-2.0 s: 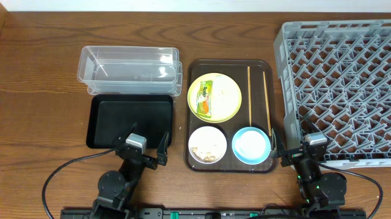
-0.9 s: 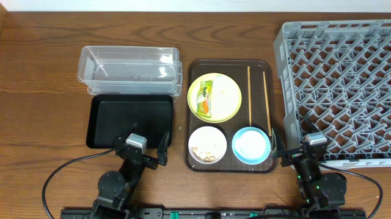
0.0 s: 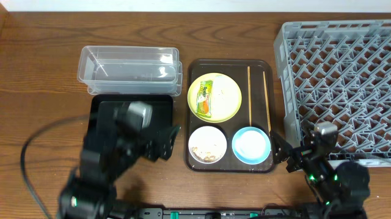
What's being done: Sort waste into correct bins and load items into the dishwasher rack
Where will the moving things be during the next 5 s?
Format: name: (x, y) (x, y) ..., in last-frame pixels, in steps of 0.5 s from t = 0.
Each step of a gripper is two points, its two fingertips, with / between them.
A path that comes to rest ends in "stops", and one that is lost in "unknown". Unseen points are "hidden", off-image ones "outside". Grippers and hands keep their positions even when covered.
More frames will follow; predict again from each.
white cup: (251, 145) (251, 145) (251, 145) (251, 145) (249, 142) (238, 129) (226, 117) (223, 114) (222, 114) (282, 105) (324, 136)
robot's left gripper: (149, 112)/(178, 126) (169, 116)/(193, 120) (188, 135)/(208, 139) (226, 128)/(242, 134) (237, 141)/(239, 142) (225, 119)/(226, 120) (213, 110)/(213, 110) (213, 111)/(213, 112) stops
robot's right gripper: (272, 131)/(302, 123) (268, 123)/(296, 116) (265, 130)/(292, 124) (265, 130)/(292, 124) (265, 130)/(292, 124) (265, 125)/(291, 118) (242, 131)/(250, 111) (222, 130)/(225, 115) (222, 128)/(226, 113) (279, 115)/(290, 116) (319, 141)/(337, 152)

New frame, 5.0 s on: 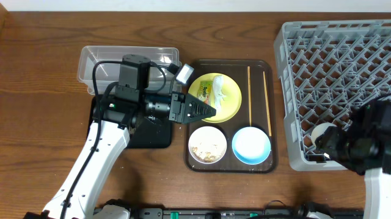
white cup: (324, 136) (318, 146) (316, 149) stops
white bowl: (208, 145) (208, 145) (208, 145) (208, 145) (208, 145) (205, 141) (200, 131) (168, 117) (153, 112) stops
rice and food scraps: (206, 150) (206, 150) (206, 150) (206, 150) (206, 150) hidden (199, 138) (160, 128) (137, 132) (138, 130) (138, 128)
robot's left gripper: (211, 111)/(215, 113) (211, 112)/(215, 113) (207, 126)/(222, 127) (208, 131)/(225, 136) (219, 139)/(230, 142) (222, 144)/(223, 144) (218, 133)/(218, 133) (174, 103)/(175, 103) (154, 102)/(154, 102) stops
robot's right gripper: (319, 141)/(337, 152) (309, 139)/(334, 155) (300, 116)/(327, 128) (290, 116)/(315, 123) stops

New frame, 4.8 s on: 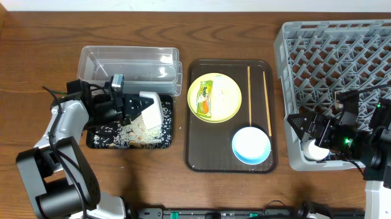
white bowl: (152, 110) (155, 114) (172, 120) (193, 139) (210, 154) stops
green and orange snack wrapper: (205, 99) (205, 99) (205, 99) (205, 99) (205, 99) (205, 99) (205, 99) hidden hidden hidden (159, 71)
robot's left gripper: (152, 101)/(152, 101) (157, 105)/(157, 105) (177, 114)/(177, 113) (216, 150)/(220, 151) (211, 120)/(231, 124) (199, 97)/(217, 102) (202, 107)/(203, 107) (182, 67)/(182, 67) (151, 63)/(166, 59) (194, 75)/(209, 76) (211, 95)/(223, 98)

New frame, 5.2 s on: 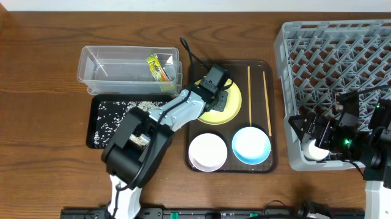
robot's left gripper: (216, 96)/(216, 97) (178, 55)/(179, 55) (153, 64)/(173, 61) (167, 87)/(189, 90) (161, 92)/(189, 97) (160, 92)/(189, 98) (133, 88)/(166, 95) (123, 117)/(157, 123) (127, 122)/(159, 128) stops
robot's right gripper: (291, 119)/(316, 126) (291, 119)/(316, 126) (291, 119)/(317, 126) (298, 119)/(327, 127) (299, 119)/(327, 127) (299, 119)/(328, 127) (299, 118)/(328, 127) (299, 118)/(328, 127) (299, 118)/(328, 127) (299, 118)/(328, 127) (301, 107)/(326, 114)

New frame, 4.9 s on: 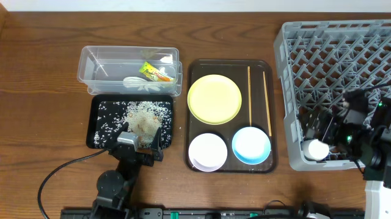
wooden chopstick: (249, 97) (249, 97) (249, 97) (273, 86) (296, 74) (310, 68) hidden hidden hidden hidden hidden
wooden chopstick: (267, 103) (267, 103) (267, 103) (267, 103) (267, 103) (267, 103) (267, 103) (267, 103) (273, 100) (289, 90) (305, 80)
robot's right gripper: (300, 115)/(328, 124) (248, 118)/(271, 117) (246, 98)/(260, 99) (254, 106)/(254, 106) (290, 83)/(290, 83) (305, 83)/(305, 83) (265, 91)/(284, 88) (257, 101)/(270, 100) (261, 105)/(262, 105) (273, 90)/(273, 90) (316, 75)/(316, 75)

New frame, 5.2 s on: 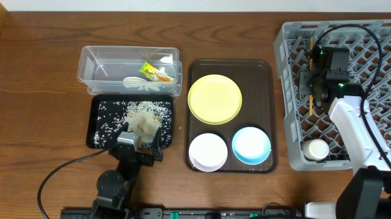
light blue bowl: (251, 145) (251, 145) (251, 145) (251, 145) (251, 145) (251, 145) (251, 140) (277, 117) (330, 91) (343, 91) (329, 93)
robot's right gripper: (311, 77)/(312, 77) (297, 81)/(318, 80) (268, 93)/(302, 80) (269, 129)/(302, 108) (262, 126)/(291, 124) (255, 136)/(269, 135) (265, 140)/(265, 140) (287, 110)/(287, 110) (361, 102)/(361, 102) (352, 100)/(352, 100) (336, 106)/(336, 106)

